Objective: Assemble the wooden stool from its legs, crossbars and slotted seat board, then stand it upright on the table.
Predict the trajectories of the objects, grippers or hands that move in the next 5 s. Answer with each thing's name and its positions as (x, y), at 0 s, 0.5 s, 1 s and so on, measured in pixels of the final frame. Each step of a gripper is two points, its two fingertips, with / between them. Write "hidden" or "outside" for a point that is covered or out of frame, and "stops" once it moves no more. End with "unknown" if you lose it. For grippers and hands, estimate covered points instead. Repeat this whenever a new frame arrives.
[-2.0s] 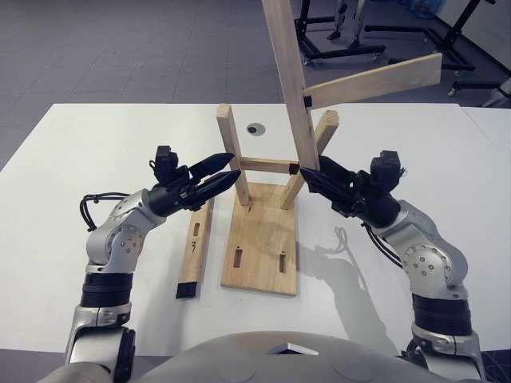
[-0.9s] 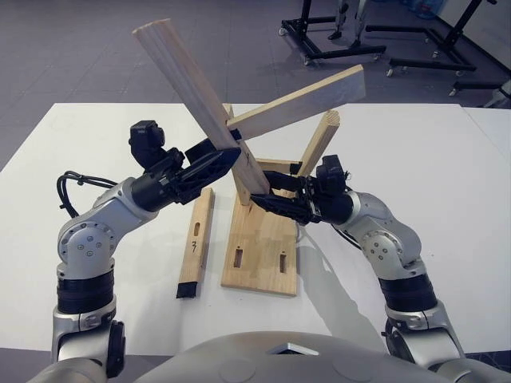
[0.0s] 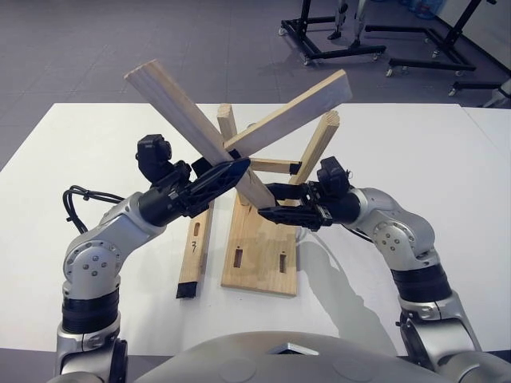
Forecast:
wooden leg with crossbar: (228, 128) (227, 131) (197, 130) (174, 171) (205, 201) (229, 225) (231, 225) (233, 226) (235, 228) (238, 234) (236, 235)
left gripper: (230, 147)/(251, 160) (231, 148)/(251, 160) (208, 144)/(226, 152) (197, 190)/(213, 200) (219, 209)/(227, 229) (237, 223)/(239, 251) (239, 224)/(238, 250) (242, 226)/(240, 252) (243, 227)/(241, 252) (239, 226)/(239, 259) (223, 222)/(227, 260)
right gripper: (263, 186)/(258, 211) (262, 188)/(257, 212) (267, 179)/(271, 215) (341, 96)/(347, 128) (338, 89)/(343, 117) (333, 85)/(337, 110) (325, 90)/(328, 116) (319, 94)/(321, 120) (313, 96)/(316, 122) (318, 95)/(319, 121) (325, 97)/(323, 121)

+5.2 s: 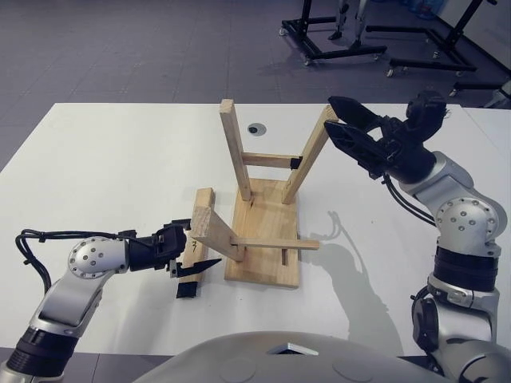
wooden leg marked 3: (196, 243) (196, 243) (191, 229) (180, 196) (168, 163) (181, 136) (231, 118) (273, 104) (278, 103) (300, 107) (369, 143)
left gripper: (216, 221)/(222, 259) (195, 235)/(213, 251) (178, 232)/(202, 236) (165, 205)/(190, 208) (152, 177)/(177, 181) (159, 156)/(183, 164) (197, 145)/(217, 162) (228, 136)/(245, 160) (231, 136)/(247, 160) (221, 132)/(236, 155) (168, 119)/(182, 134)
right gripper: (328, 99)/(324, 122) (327, 117)/(322, 141) (329, 126)/(322, 150) (336, 121)/(327, 145) (343, 116)/(332, 139) (331, 104)/(323, 130) (289, 82)/(293, 115) (256, 66)/(267, 102) (255, 76)/(262, 104) (273, 90)/(274, 110) (346, 127)/(343, 148)

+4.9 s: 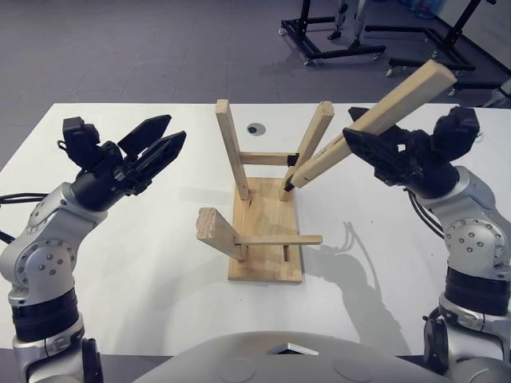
wooden leg with crossbar: (240, 235) (240, 235) (232, 235) (231, 214) (234, 214) (236, 213) (234, 211) (232, 208) (227, 206) stops
wooden leg marked 3: (371, 124) (359, 215) (339, 224) (335, 207) (337, 207) (338, 207) (333, 207) (326, 207) (319, 206) (315, 205) (315, 205)
wooden seat board with two legs: (267, 199) (267, 199) (265, 200) (261, 186) (261, 185) (261, 184) (260, 182) (258, 181) (256, 179) stops
left gripper: (171, 117)/(186, 132) (155, 128)/(167, 139) (151, 132)/(163, 140) (155, 143)/(168, 151) (162, 145)/(175, 154) (169, 148)/(181, 158) (172, 151)/(184, 162) (177, 154)/(189, 164) (180, 156)/(193, 167) (183, 158)/(195, 170) (187, 159)/(200, 171)
right gripper: (348, 109)/(343, 130) (338, 199)/(343, 219) (319, 207)/(325, 230) (313, 194)/(315, 217) (313, 195)/(315, 219) (313, 196)/(315, 221) (309, 196)/(311, 221) (303, 197)/(304, 222) (296, 196)/(297, 220) (290, 195)/(292, 222) (316, 161)/(313, 206)

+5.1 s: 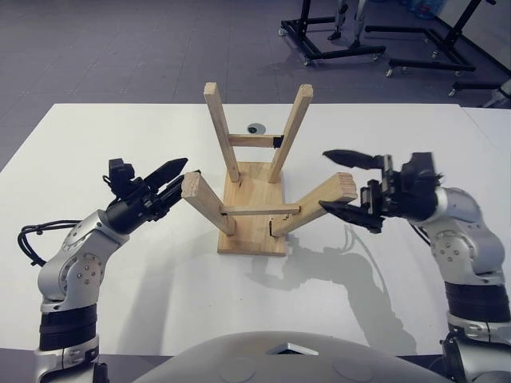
wooden leg with crossbar: (224, 204) (232, 207) (232, 207) (256, 204) (281, 201) (296, 199) (296, 199) (295, 199) (295, 195) stops
wooden leg marked 3: (315, 205) (319, 205) (319, 205) (334, 191) (349, 177) (359, 168) (358, 168) (357, 168) (353, 161) stops
wooden seat board with two legs: (254, 178) (255, 179) (255, 179) (261, 175) (268, 172) (271, 170) stops
left gripper: (188, 159)/(200, 171) (192, 167)/(203, 182) (161, 212)/(180, 221) (191, 210)/(210, 221) (222, 209)/(240, 221) (233, 199)/(253, 213) (221, 180)/(244, 193) (231, 164)/(255, 179) (228, 161)/(254, 176) (231, 161)/(255, 176) (244, 162)/(267, 180)
right gripper: (323, 153)/(319, 203) (424, 54)/(420, 105) (439, 22)/(444, 56) (426, 13)/(414, 60) (413, 5)/(384, 64) (395, 26)/(352, 87) (370, 89)/(320, 135) (343, 138)/(309, 173) (339, 131)/(307, 168) (346, 111)/(310, 150) (367, 109)/(331, 140)

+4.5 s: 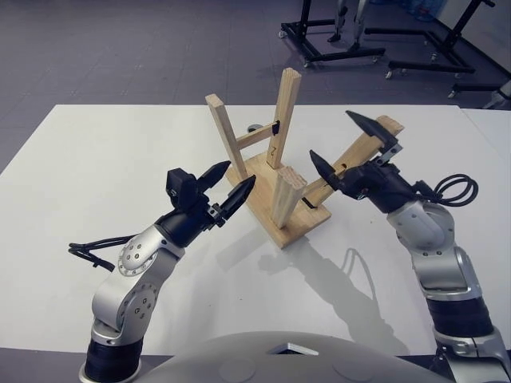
wooden leg with crossbar: (296, 195) (296, 195) (296, 195) (296, 195) (297, 195) (296, 195) (283, 188) (319, 204) (319, 204) (319, 204) (304, 191)
wooden leg marked 3: (354, 161) (354, 161) (354, 161) (354, 161) (354, 161) (354, 163) (355, 177) (406, 243) (406, 243) (406, 243) (382, 231)
wooden seat board with two legs: (270, 168) (270, 168) (270, 168) (270, 168) (270, 168) (270, 168) (283, 166) (359, 193) (359, 193) (359, 193) (348, 186)
left gripper: (231, 161)/(255, 176) (244, 162)/(267, 180) (257, 162)/(279, 184) (271, 163)/(291, 188) (263, 167)/(284, 189) (261, 167)/(282, 188) (241, 171)/(261, 187) (266, 161)/(287, 179) (279, 129)/(303, 150) (293, 98)/(319, 122) (292, 122)/(316, 144)
right gripper: (346, 111)/(310, 150) (367, 109)/(331, 140) (389, 108)/(352, 130) (410, 106)/(373, 120) (401, 105)/(364, 118) (394, 105)/(359, 121) (371, 112)/(337, 137) (324, 132)/(306, 167) outside outside (350, 172)/(378, 246)

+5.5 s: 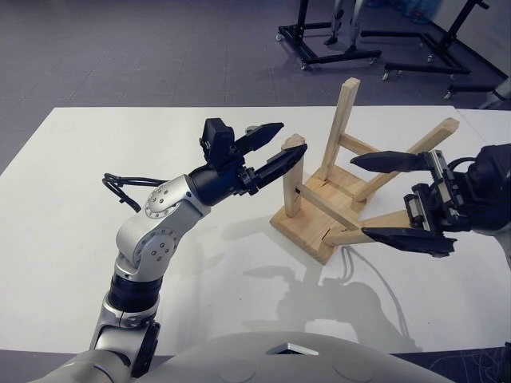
wooden leg with crossbar: (307, 186) (299, 176) (300, 172) (301, 170) (311, 172) (313, 171) (313, 170) (304, 174) (258, 197) (248, 200) (248, 200)
wooden leg marked 3: (380, 227) (368, 215) (366, 213) (366, 213) (381, 213) (386, 207) (386, 204) (384, 205) (370, 207) (367, 209) (366, 209)
wooden seat board with two legs: (348, 183) (342, 174) (346, 173) (348, 173) (354, 172) (353, 169) (352, 168) (345, 170) (308, 183) (300, 187) (300, 188)
left gripper: (283, 124)/(307, 145) (280, 126)/(303, 146) (276, 129)/(299, 149) (295, 26)/(328, 47) (321, 63)/(346, 86) (322, 67)/(349, 92) (292, 89)/(319, 109) (245, 133)/(269, 145) (191, 164)/(214, 174) (201, 209)/(213, 232) (218, 216)/(227, 241)
right gripper: (350, 161)/(362, 230) (346, 135)/(348, 197) (340, 140)/(347, 202) (381, 75)/(391, 133) (381, 63)/(388, 123) (435, 24)/(432, 69) (473, 41)/(448, 66) (469, 104)/(424, 113) (376, 165)/(349, 184) (349, 195)/(344, 231) (335, 213)/(328, 253)

